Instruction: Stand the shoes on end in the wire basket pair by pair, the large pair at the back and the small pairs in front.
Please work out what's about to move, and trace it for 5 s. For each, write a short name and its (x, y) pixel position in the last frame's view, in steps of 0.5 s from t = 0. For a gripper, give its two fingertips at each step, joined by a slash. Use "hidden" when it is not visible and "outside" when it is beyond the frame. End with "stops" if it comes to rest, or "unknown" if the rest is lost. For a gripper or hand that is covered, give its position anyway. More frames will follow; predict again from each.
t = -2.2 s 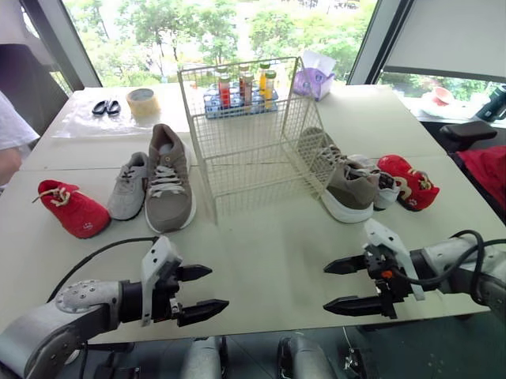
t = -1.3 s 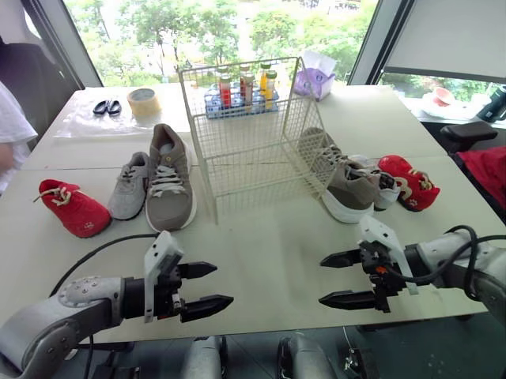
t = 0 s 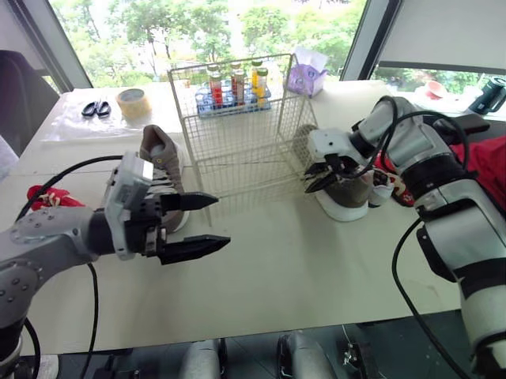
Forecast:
large taupe sneaker: (333, 175) (338, 176) (344, 181) (345, 181) (345, 181) (345, 181) (345, 182) (345, 182) (360, 159) (410, 61) (323, 42)
small white sneaker: (367, 180) (372, 182) (374, 182) (375, 182) (375, 182) (376, 182) (377, 183) (377, 183) (378, 182) (386, 179) (373, 183)
left gripper: (219, 200)/(231, 239) (225, 201)/(237, 239) (231, 202)/(241, 241) (228, 203)/(238, 239) (224, 204)/(234, 237) (233, 214)/(247, 243) (244, 226)/(265, 251) (245, 226)/(267, 251) (241, 213)/(260, 236) (215, 136)/(222, 153) (159, 11)/(163, 28)
right gripper: (304, 173)/(304, 192) (285, 181)/(281, 190) (281, 199)/(278, 206) (284, 186)/(279, 200) (287, 172)/(280, 193) (331, 180)/(315, 196) (385, 192)/(358, 201) (380, 189)/(352, 194) (387, 158)/(375, 164) (450, 51)/(435, 66) (389, 7)/(375, 23)

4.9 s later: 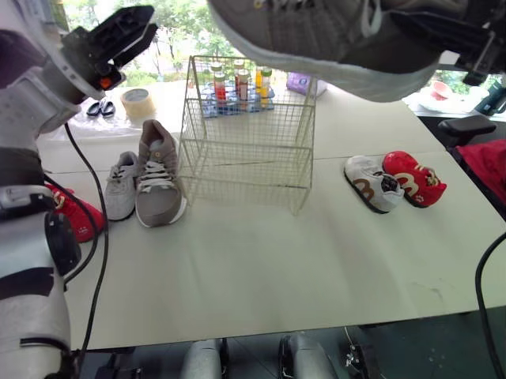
large taupe sneaker: (336, 36) (273, 69) (269, 63) (260, 51) (252, 39) (255, 31) (276, 29) (290, 32) (278, 51) (265, 71) (263, 79)
left gripper: (153, 8)/(157, 26) (180, 24)/(183, 38) (195, 55)/(195, 62) (199, 51)/(201, 58) (203, 46)/(208, 54) (203, 60)/(213, 69) (197, 102)/(216, 112) (192, 136)/(218, 148) (189, 140)/(215, 155) (187, 144)/(212, 161) (169, 134)/(183, 146)
right gripper: (399, 0)/(386, 14) (348, 33)/(330, 59) (348, 4)/(327, 36) (331, 2)/(314, 22) (314, 1)/(301, 8) (303, 0)/(291, 3) (299, 1)/(286, 11) (299, 2)/(284, 19) (310, 6)/(290, 27) (321, 10)/(296, 35) (314, 80)/(302, 118)

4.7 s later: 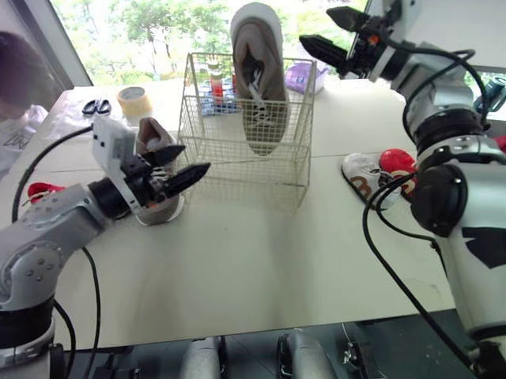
white wire basket: (247, 133) (251, 132) (252, 131) (253, 131) (255, 130) (255, 130) (254, 130) (254, 131) (255, 133) (255, 139) (253, 138)
large taupe sneaker: (260, 79) (265, 79) (267, 79) (269, 78) (271, 78) (272, 77) (271, 77) (271, 77) (273, 81) (270, 89) (268, 88)
large taupe sneaker: (158, 174) (161, 171) (161, 170) (147, 118) (123, 33) (143, 13) (175, 9) (206, 5) (215, 17) (208, 24) (192, 24)
left gripper: (186, 146)/(211, 163) (158, 126)/(164, 134) (153, 141)/(151, 135) (140, 104)/(143, 96) (112, 17)/(123, 16) (134, 0)/(143, 0) (168, 0)/(173, 0) (203, 0)/(203, 0) (213, 0)/(212, 0) (202, 6)/(202, 0) (180, 21)/(182, 6)
right gripper: (326, 11)/(299, 38) (307, 126)/(303, 172) (301, 166)/(299, 221) (316, 144)/(307, 197) (339, 113)/(327, 163) (343, 104)/(328, 153) (342, 100)/(324, 148) (340, 96)/(321, 144) (338, 101)/(318, 150) (334, 99)/(314, 147) (292, 113)/(274, 164)

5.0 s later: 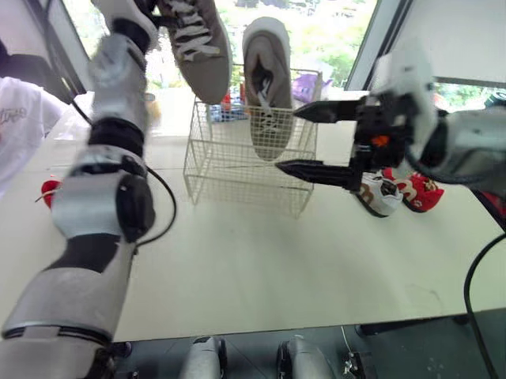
white wire basket: (253, 138) (245, 133) (239, 137) (236, 140) (236, 142) (237, 144) (236, 145) (234, 145) (232, 147) stops
large taupe sneaker: (268, 88) (260, 81) (251, 82) (247, 85) (249, 88) (251, 90) (259, 91) (257, 90) (263, 92) (265, 94) (267, 96)
large taupe sneaker: (192, 24) (133, 32) (159, 18) (176, 15) (181, 23) (187, 25) (198, 25) (195, 25) (204, 27) (208, 45) (210, 67)
left gripper: (180, 21)/(182, 6) (119, 8)/(123, 0) (146, 3)/(149, 0) (167, 3)/(168, 0) (178, 6)/(177, 0) (194, 8)/(188, 0) (217, 8)/(203, 0) (215, 8)/(201, 0) (218, 11)/(207, 2) (205, 44)/(196, 37) (187, 86)/(182, 81)
right gripper: (292, 113)/(274, 164) (280, 164)/(279, 200) (275, 178)/(274, 196) (272, 187)/(269, 196) (270, 191)/(268, 199) (270, 193)/(267, 201) (269, 196)/(266, 204) (266, 196)/(263, 204) (265, 198)/(263, 206) (265, 193)/(264, 202) (266, 187)/(266, 197)

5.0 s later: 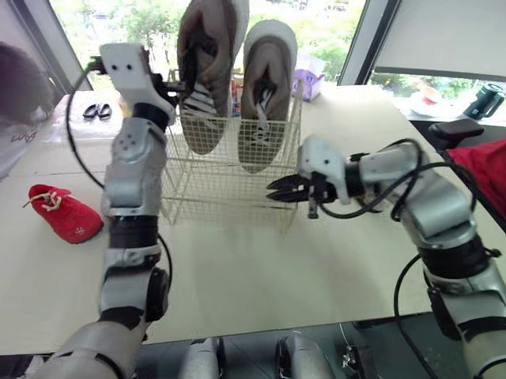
large taupe sneaker: (267, 96) (270, 97) (281, 97) (277, 99) (275, 99) (274, 99) stops
large taupe sneaker: (210, 67) (208, 93) (220, 92) (217, 96) (215, 96) (213, 96) (213, 92) stops
small white sneaker: (370, 185) (370, 185) (376, 189) (374, 189) (372, 187) (382, 158) hidden (316, 22) (285, 47) (270, 28) (255, 8)
small white sneaker: (119, 183) (123, 184) (130, 180) (130, 182) (128, 183) (127, 184) (127, 184) (125, 183) (125, 183) hidden hidden
left gripper: (187, 86)/(182, 81) (193, 99)/(160, 96) (135, 139)/(165, 148) (222, 212)/(229, 242) (224, 219)/(237, 249) (216, 204)/(233, 230) (162, 61)/(170, 65) (178, 0)/(211, 14) (228, 28)/(217, 57) (218, 17)/(217, 39) (208, 6)/(217, 21)
right gripper: (266, 187)/(266, 197) (280, 162)/(278, 171) (367, 130)/(349, 160) (411, 202)/(379, 212) (394, 194)/(369, 203) (393, 161)/(371, 171) (435, 0)/(411, 0) (348, 28)/(320, 57) (336, 55)/(310, 81) (338, 32)/(314, 47) (339, 9)/(318, 13)

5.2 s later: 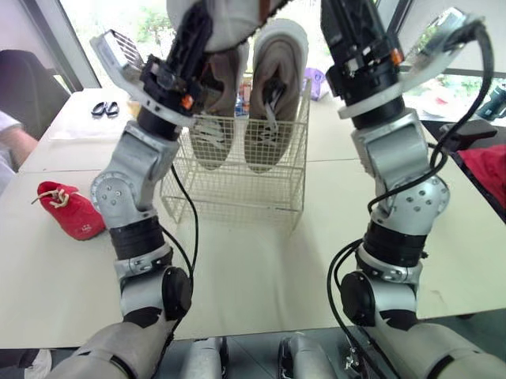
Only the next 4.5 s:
small white sneaker: (249, 0) (269, 10) (280, 51) (287, 117) (273, 146) (275, 154) (276, 159) (274, 158) (275, 158) (279, 159)
small white sneaker: hidden hidden (125, 183) (125, 183) (126, 182) (126, 182) (125, 181) (118, 175) (117, 139) (125, 66)
left gripper: (204, 2)/(217, 14) (228, 12)/(234, 30) (242, 104)/(233, 101) (212, 173)/(232, 185) (196, 166)/(213, 176) (138, 136)/(142, 137) (107, 144)/(104, 138) (130, 163)/(126, 156) (124, 131)/(122, 126) (110, 48)/(121, 53)
right gripper: (340, 0)/(320, 0) (340, 0)/(325, 0) (319, 13)/(309, 18) (295, 71)/(289, 100) (282, 102)/(273, 136) (303, 94)/(300, 143) (302, 122)/(308, 178) (301, 137)/(302, 191) (311, 132)/(308, 181) (318, 140)/(317, 176)

